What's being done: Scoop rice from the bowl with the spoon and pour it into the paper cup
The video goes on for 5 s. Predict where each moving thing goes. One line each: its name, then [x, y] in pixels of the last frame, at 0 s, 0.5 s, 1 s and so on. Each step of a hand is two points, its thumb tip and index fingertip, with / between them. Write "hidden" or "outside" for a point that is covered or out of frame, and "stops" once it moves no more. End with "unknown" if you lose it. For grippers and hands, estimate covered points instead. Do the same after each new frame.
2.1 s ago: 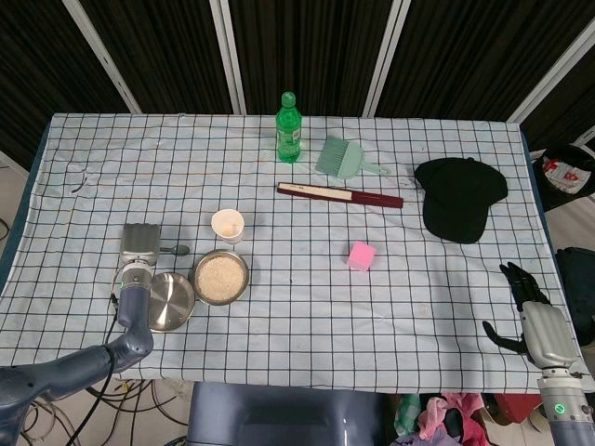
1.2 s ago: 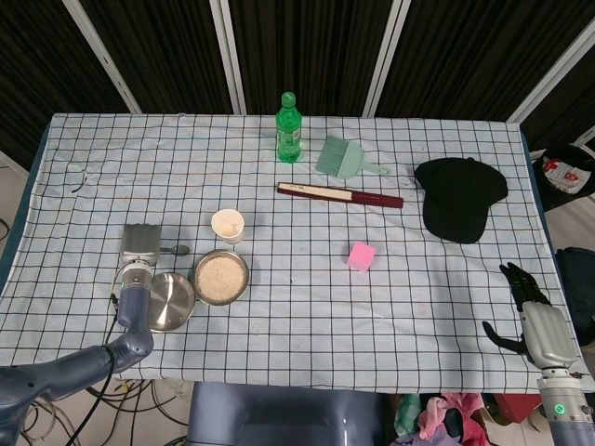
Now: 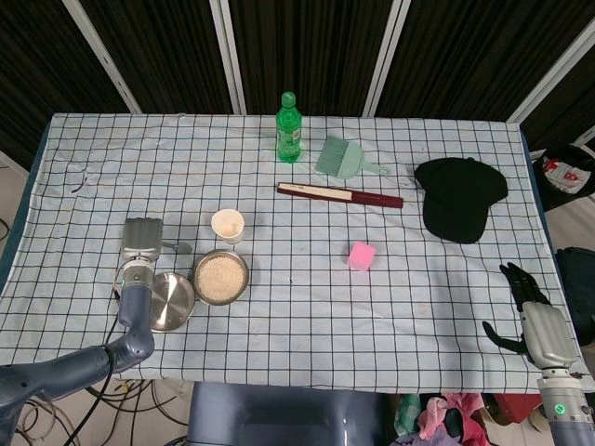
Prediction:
metal spoon: [162, 243] [168, 227] [180, 229] [197, 238] [207, 244] [211, 248] [215, 252] [217, 254] [216, 253] [219, 254] [220, 257]
left robot hand: [156, 242]/[152, 247] [162, 224]/[158, 229] [177, 225]/[173, 230] [196, 232]/[195, 237] [204, 237]/[206, 242] [208, 241]/[211, 246] [211, 246]/[215, 250] [213, 248]/[218, 252] [213, 247]/[217, 251] [216, 249]/[220, 253] [216, 251]/[221, 256]

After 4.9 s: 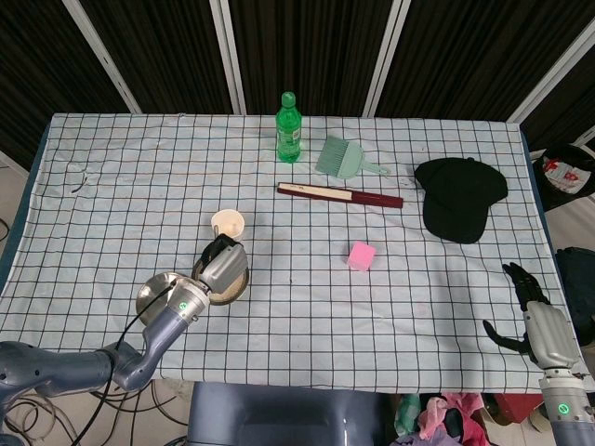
metal spoon: [219, 256] [221, 259] [222, 264] [219, 267] [216, 266] [212, 266] [211, 265] [206, 260] [198, 248] [192, 226] [197, 212]
left robot hand: [216, 250]/[220, 255] [218, 256]/[224, 259] [220, 260]/[226, 264] [217, 261]/[220, 265] [214, 259]/[215, 264] [211, 259]/[209, 265] [209, 259]/[207, 264] [204, 253]/[201, 259] [196, 242]/[192, 246] [190, 220]/[186, 224] [194, 207]/[191, 211]

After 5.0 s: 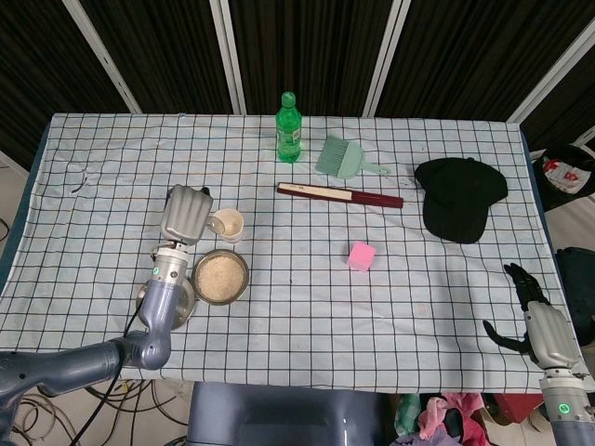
metal spoon: [197, 212] [193, 202] [205, 199] [219, 201] [230, 203] [231, 203] [223, 200] [211, 214] [168, 262] [160, 277] [158, 283]
left robot hand: [194, 207]/[191, 211] [192, 197]/[188, 201] [203, 194]/[202, 198] [216, 196]/[219, 199] [227, 199]/[232, 202] [229, 199]/[234, 202] [219, 195]/[225, 198] [209, 207]/[208, 213] [166, 256]/[163, 261] [158, 271]/[154, 276] [159, 275]/[152, 281]

